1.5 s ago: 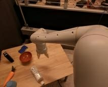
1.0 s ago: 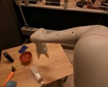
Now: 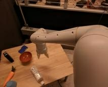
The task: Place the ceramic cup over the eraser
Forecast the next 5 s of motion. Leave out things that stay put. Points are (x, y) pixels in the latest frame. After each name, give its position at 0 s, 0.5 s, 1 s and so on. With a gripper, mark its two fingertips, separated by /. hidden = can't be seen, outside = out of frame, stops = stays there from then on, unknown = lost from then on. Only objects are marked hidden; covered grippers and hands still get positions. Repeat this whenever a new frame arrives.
robot's right gripper: (38, 57)/(48, 56) (38, 57)/(48, 56) (38, 57)/(48, 56) (38, 57)/(48, 56) (38, 57)/(48, 56) (38, 57)/(48, 56) (32, 62)/(42, 58) (23, 68)/(33, 61) (16, 79)/(24, 68) outside/(17, 75) outside/(11, 80)

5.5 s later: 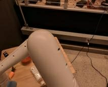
blue-grey ceramic cup: (12, 85) (12, 85) (12, 85) (11, 86) (11, 86) (11, 86) (11, 86) (11, 85) (9, 85) (3, 82) (0, 77)
robot's right gripper: outside/(7, 82) outside/(6, 82) outside/(5, 82) outside/(5, 81) outside/(3, 80) outside/(5, 79) outside/(7, 81) (7, 86)/(7, 85) (5, 84)/(6, 83) outside outside

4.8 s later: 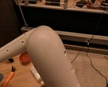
blue-grey ceramic cup: (0, 77) hidden hidden hidden hidden hidden (3, 47) (4, 49) (4, 51) (4, 52) (4, 53)
robot's right gripper: outside outside outside outside outside outside outside (3, 47)/(4, 46) (2, 50)/(2, 49) (1, 50)/(2, 50) (1, 51)/(1, 50)

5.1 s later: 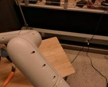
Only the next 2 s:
blue-grey ceramic cup: (4, 53) (6, 54) (7, 54) (8, 54) (0, 64)
black eraser: (9, 57) (9, 57) (9, 57) (9, 57) (6, 61)
robot's right gripper: (1, 51)/(2, 50) (2, 54)/(5, 51) outside/(8, 48) outside/(10, 47) (2, 57)/(12, 47)

